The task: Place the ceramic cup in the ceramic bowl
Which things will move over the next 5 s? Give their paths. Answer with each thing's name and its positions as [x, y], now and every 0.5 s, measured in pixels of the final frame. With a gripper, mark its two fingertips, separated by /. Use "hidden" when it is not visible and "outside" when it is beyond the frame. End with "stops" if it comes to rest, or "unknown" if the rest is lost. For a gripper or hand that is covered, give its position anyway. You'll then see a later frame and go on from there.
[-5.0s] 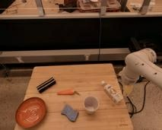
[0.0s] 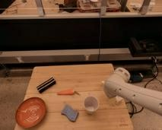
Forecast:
robot's right gripper: [111, 103]/[103, 85] [110, 104]/[102, 85] [109, 104]/[101, 86] [108, 106]/[99, 88] [109, 104]/[98, 86] [107, 101]/[95, 84] [99, 104]/[89, 87] [94, 107]/[85, 89] [93, 105]/[86, 88] [93, 108]/[86, 91] [94, 110]/[86, 92]

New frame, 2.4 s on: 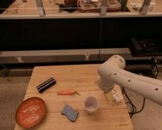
white ceramic cup: [91, 105] [91, 105] [91, 105] [91, 105] [92, 105] [93, 105] [94, 106] [94, 107] [95, 107] [96, 108] [97, 108]
robot's right gripper: [108, 101]/[96, 84] [101, 104]/[90, 86] [94, 107]/[86, 89] [93, 105]/[86, 87] [93, 109]/[86, 91] [94, 110]/[86, 92] [94, 110]/[87, 92] [95, 110]/[88, 93] [96, 111]/[89, 93] [97, 111]/[90, 94] [97, 110]/[92, 96]

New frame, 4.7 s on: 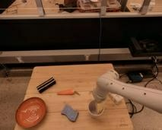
white ceramic cup: [96, 108] [98, 108] [100, 107] [103, 106] [104, 104] [105, 102] [106, 100] [107, 97] [107, 94] [107, 92] [107, 89]
robot's right gripper: [97, 111]/[90, 94] [97, 108]/[93, 98] [97, 104]/[96, 101] [99, 103]/[97, 100] [100, 101]/[98, 98] [101, 99]/[99, 96] [102, 96]/[100, 93] [102, 94]/[101, 91] [103, 90]/[101, 88] [103, 88]/[101, 86] [102, 86]/[100, 83]

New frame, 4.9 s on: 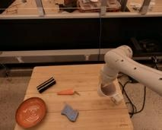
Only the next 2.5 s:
white ceramic cup: [107, 89] [105, 87] [103, 85] [101, 84] [99, 84] [94, 85]
robot's right gripper: [103, 86]/[101, 84] [101, 84]/[99, 81] [100, 82]/[98, 79] [98, 81]/[96, 79] [94, 82]/[92, 79] [89, 83]/[87, 81]

